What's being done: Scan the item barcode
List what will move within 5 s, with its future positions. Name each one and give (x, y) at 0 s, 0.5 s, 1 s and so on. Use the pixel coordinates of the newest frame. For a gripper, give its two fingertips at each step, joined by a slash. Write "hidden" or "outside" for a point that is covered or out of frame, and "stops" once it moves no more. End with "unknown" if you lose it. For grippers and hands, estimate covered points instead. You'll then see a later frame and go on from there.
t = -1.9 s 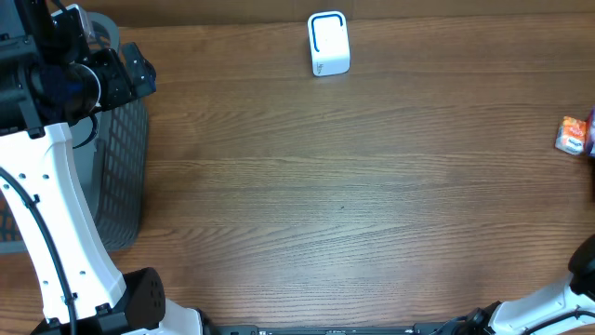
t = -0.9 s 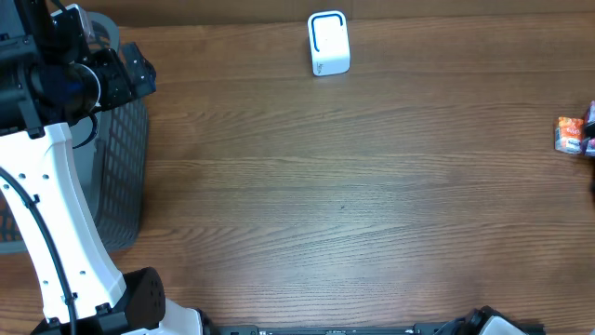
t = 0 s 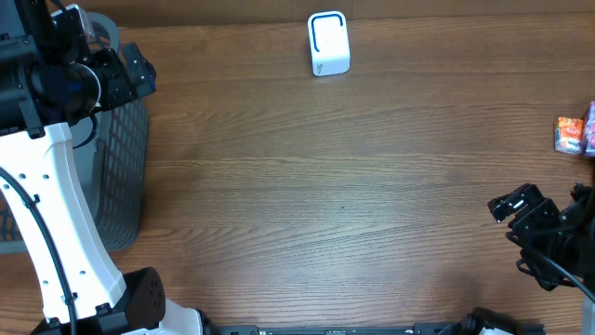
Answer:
robot's left gripper: (94, 97)/(149, 73) (94, 97)/(149, 73) (94, 97)/(149, 73) (94, 97)/(149, 73) (94, 97)/(149, 73) (94, 97)/(149, 73) (94, 97)/(149, 73) (94, 97)/(149, 73) (94, 104)/(149, 81) (130, 129)/(194, 130) (168, 199)/(225, 212)
robot's right gripper: (489, 207)/(524, 251) (475, 181)/(511, 216) (442, 179)/(479, 187) (450, 186)/(487, 192) (447, 187)/(490, 189) (444, 189)/(494, 187) stops

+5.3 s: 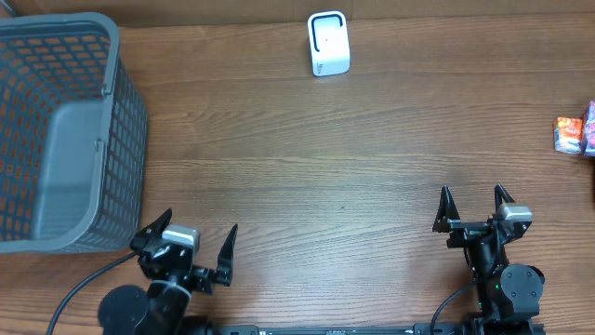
robot's left gripper: (172, 211)/(229, 224) (166, 185)/(221, 191) (156, 196)/(201, 185) (159, 203)/(204, 191) stops

